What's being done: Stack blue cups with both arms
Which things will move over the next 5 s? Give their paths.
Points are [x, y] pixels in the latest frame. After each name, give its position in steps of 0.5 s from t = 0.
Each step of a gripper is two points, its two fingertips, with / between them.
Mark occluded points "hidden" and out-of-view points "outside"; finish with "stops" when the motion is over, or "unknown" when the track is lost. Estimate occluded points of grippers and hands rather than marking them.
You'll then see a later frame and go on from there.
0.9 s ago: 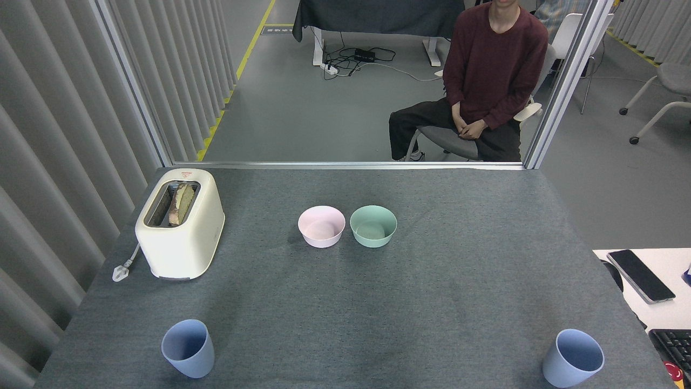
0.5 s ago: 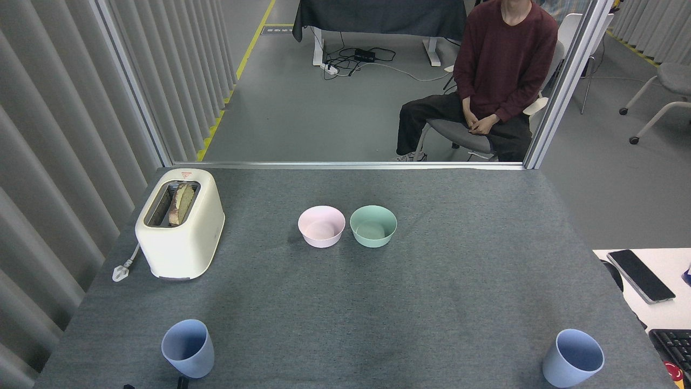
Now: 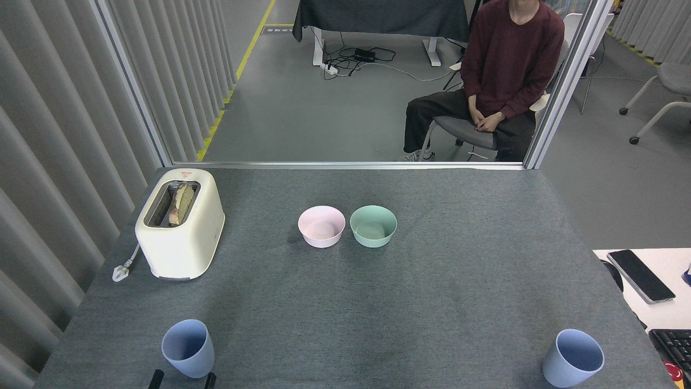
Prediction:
blue cup: [188, 348] [190, 345] [284, 328] [382, 357] [402, 369] stops
robot's left gripper: [157, 369]/[206, 371] [189, 339]/[195, 339] [278, 318]/[285, 321] [381, 346]/[400, 366] [386, 346]/[423, 385] [377, 348]/[413, 386] [326, 354]/[363, 387] [152, 338]/[196, 340] outside outside outside
robot's right gripper: outside outside outside outside outside outside outside outside outside outside outside/[564, 379]

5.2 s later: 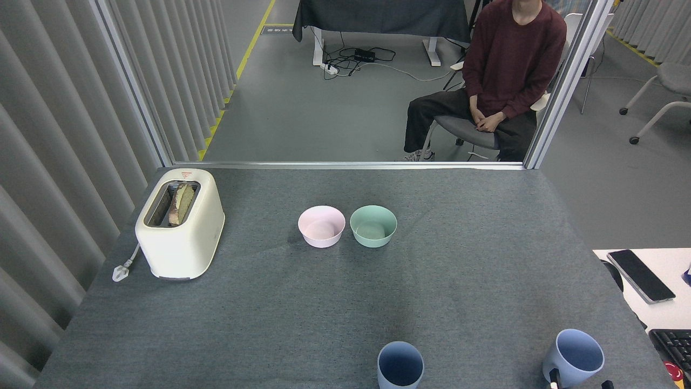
blue cup: [572, 358] [577, 348] [494, 349] [438, 344] [412, 339] [405, 345] [409, 349] [416, 348] [398, 350] [397, 353] [404, 359]
robot's right gripper: [609, 379]/[559, 368] [580, 343]/[563, 340] [497, 334]/[483, 338] [431, 330]/[417, 337] [409, 323]/[395, 331] [402, 332]/[388, 340] [407, 336]/[392, 344] [417, 334]/[400, 343] [435, 332]/[391, 356] [547, 310]/[499, 312] outside

